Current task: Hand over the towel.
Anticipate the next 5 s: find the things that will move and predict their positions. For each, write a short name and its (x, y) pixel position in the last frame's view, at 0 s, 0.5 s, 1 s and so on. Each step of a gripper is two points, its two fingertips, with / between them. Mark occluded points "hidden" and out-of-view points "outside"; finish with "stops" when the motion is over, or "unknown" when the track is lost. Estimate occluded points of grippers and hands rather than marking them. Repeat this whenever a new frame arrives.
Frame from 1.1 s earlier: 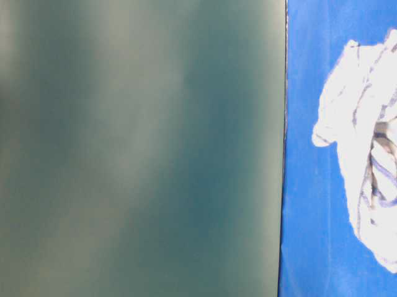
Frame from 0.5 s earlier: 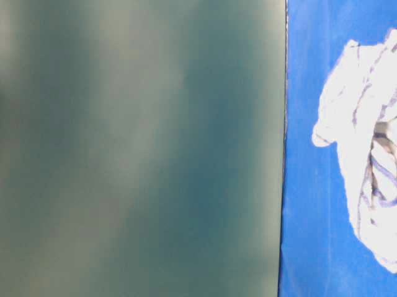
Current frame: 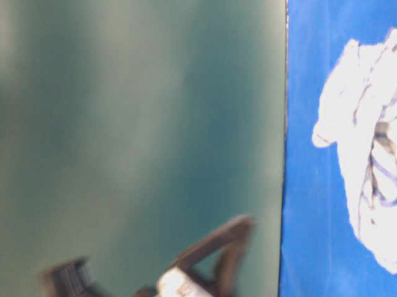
white towel with blue stripes: (371, 145) (371, 145) (348, 154) (262, 174) (189, 190) (205, 201) (208, 204) (208, 206) (202, 195) (176, 133) (184, 92)
left gripper: (253, 221)/(244, 217) (385, 209)/(381, 194) (326, 199)/(322, 192) (186, 207)/(181, 204) (95, 227)/(88, 226) (96, 231)/(88, 230) (95, 228)/(86, 227) (94, 225)/(84, 223) (91, 224)/(78, 225) (81, 236)/(56, 248) (61, 266)/(29, 288)
right gripper: outside outside outside outside outside (136, 92)/(122, 85) (143, 137)/(132, 131) (151, 193)/(144, 188) (148, 189)/(142, 184) (113, 117)/(108, 113) (123, 78)/(119, 75)

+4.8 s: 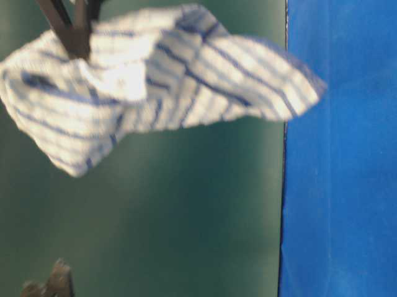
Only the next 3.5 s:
white towel with blue stripes: (146, 80) (227, 105) (320, 118) (367, 123) stops
left gripper: (62, 262)/(30, 283) (60, 270)/(28, 292) (66, 272)/(36, 295) (78, 270)/(50, 293) (90, 267)/(65, 288) (90, 268)/(64, 289) (90, 267)/(65, 288) (83, 283)/(59, 294)
right gripper: (82, 61)/(77, 58) (170, 98)/(166, 94) (302, 116)/(302, 111) (372, 122)/(376, 115) (349, 122)/(353, 112) (181, 99)/(187, 92) (109, 51)/(97, 43) (93, 26)/(75, 16)

